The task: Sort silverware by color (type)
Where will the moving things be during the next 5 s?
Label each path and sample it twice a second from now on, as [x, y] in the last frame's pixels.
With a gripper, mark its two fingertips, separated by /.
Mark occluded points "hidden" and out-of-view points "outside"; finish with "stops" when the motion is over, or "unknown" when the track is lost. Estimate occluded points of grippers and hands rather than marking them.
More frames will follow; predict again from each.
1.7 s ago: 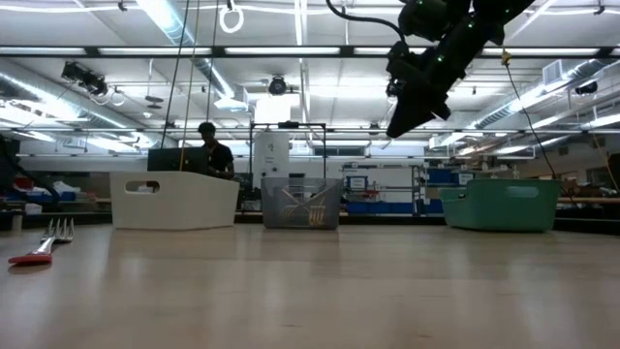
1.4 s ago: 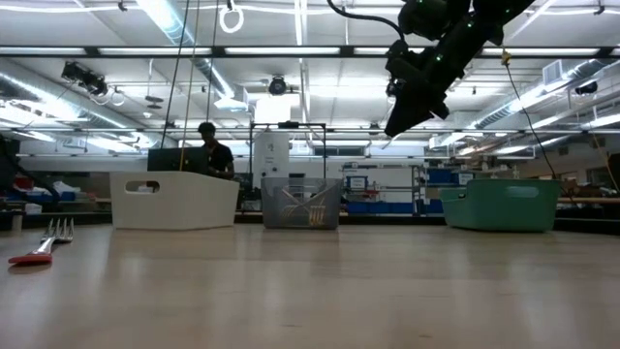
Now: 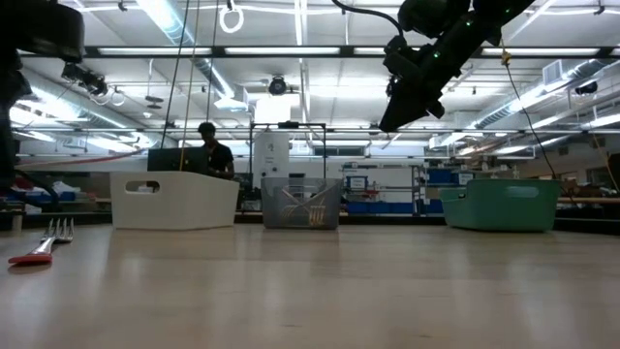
red-handled metal utensil: [44, 165] [93, 144] [143, 122] [182, 116] [193, 138] [186, 168] [184, 187] hidden hidden hidden hidden
white plastic bin: [174, 201] [174, 201] [174, 201] [174, 201] [174, 201] [174, 201] [173, 201] [168, 201] [166, 201] [163, 201] [158, 201]
robot's left gripper: [4, 176]/[3, 176] [87, 152]/[87, 152] [146, 121]/[146, 121] [177, 120]/[177, 120] [187, 140]/[188, 140] [182, 169]/[183, 169] [177, 193]/[178, 193] [166, 209]/[167, 209] [174, 198]/[180, 197] [178, 173]/[187, 166] [151, 173]/[161, 168]

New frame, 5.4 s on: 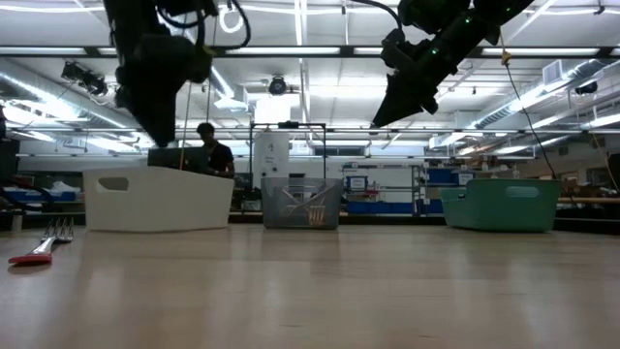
white plastic bin: [157, 201] [157, 201] [170, 201] [177, 201] stops
red-handled fork: [46, 245] [46, 245] [46, 245] [46, 245] [46, 245] [46, 245] [46, 245] [45, 245] [45, 245] [79, 243] [120, 211]
robot's left gripper: [164, 148]/[171, 144] [147, 164]/[137, 166] [160, 174]/[155, 181] [170, 135]/[176, 133] [97, 98]/[112, 81] [91, 131]/[67, 115] [93, 206]/[51, 204] [83, 232]/[48, 232] [73, 245]/[37, 246] [58, 248]/[55, 248] [99, 221]/[98, 222]

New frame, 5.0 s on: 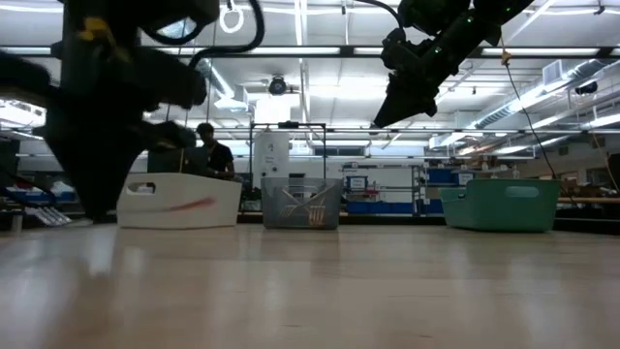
red-handled fork: [120, 211] [186, 175] [217, 138] [217, 125] [208, 133] [195, 145] [189, 170] hidden hidden hidden hidden
robot's left gripper: [99, 221]/[98, 222] [171, 184]/[171, 184] [208, 144]/[208, 144] [210, 129]/[210, 129] [199, 138]/[199, 138] [194, 144]/[194, 144] [189, 172]/[189, 172] [179, 195]/[179, 195] [176, 204]/[176, 204] [172, 209]/[173, 209] [171, 210]/[173, 209]

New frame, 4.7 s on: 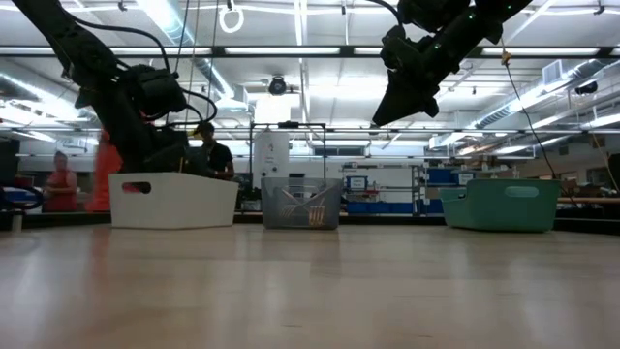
robot's left gripper: [172, 209]/[173, 209] [169, 211]/[172, 210] [185, 184]/[191, 183] [171, 166]/[174, 164] [159, 145]/[159, 141] [105, 125]/[96, 116] [48, 90]/[29, 73] outside outside outside outside
robot's right gripper: [374, 121]/[377, 125] [374, 121]/[377, 125] [374, 121]/[377, 125] [369, 116]/[372, 120] [367, 114]/[369, 117] stops

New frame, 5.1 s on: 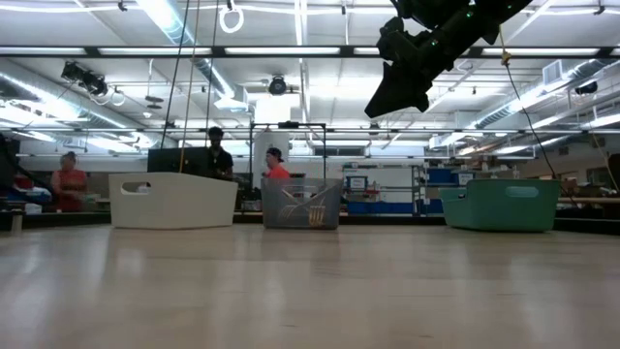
gold fork: hidden hidden hidden [80, 139] [223, 97] [285, 67] [305, 50] [319, 36] [336, 25] [347, 14] [347, 13]
robot's left gripper: outside outside outside [80, 145]/[80, 145] [228, 101]/[228, 100] [291, 69]/[291, 68] [310, 56]/[310, 55] [321, 33]/[322, 32] [338, 25]/[339, 25] [345, 5]/[345, 4] [345, 6]/[346, 2]
robot's right gripper: [365, 112]/[368, 116] [365, 112]/[367, 115] [363, 108]/[365, 112] [362, 105]/[364, 110] [349, 87]/[351, 93] [349, 69]/[351, 75] [340, 35]/[341, 43] [333, 9]/[335, 26] [333, 0]/[334, 18] outside/[332, 1] outside

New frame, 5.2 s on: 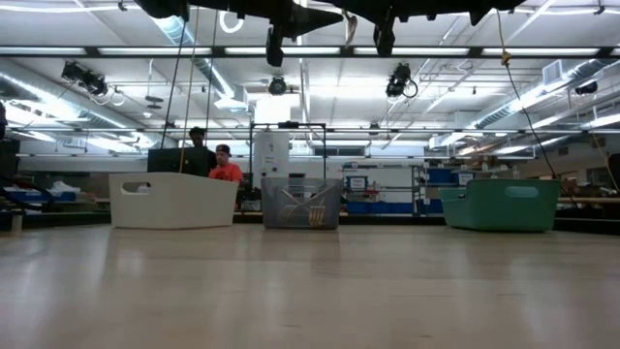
gold fork: [347, 15] [357, 42] [375, 69] [400, 98] [425, 126] [408, 120] [381, 106] [353, 94] [321, 87] [290, 89] [271, 98]
robot's left gripper: [342, 13]/outside [338, 40]/[349, 16] [317, 100]/[331, 80] [314, 104]/[329, 84] [314, 103]/[329, 83] [314, 104]/[328, 84] [328, 79]/[341, 56] [322, 69]/[334, 47] [284, 55]/[295, 33] [279, 40]/[288, 16] [277, 30]/[286, 2]
robot's right gripper: outside/[334, 0] [340, 22]/[340, 24] [353, 68]/[353, 70] [373, 117]/[374, 119] [411, 133]/[412, 134] [434, 139]/[435, 140] [386, 110]/[387, 112] [341, 85]/[342, 88] [315, 77]/[315, 80] [286, 76]/[287, 78] [265, 100]/[266, 102]

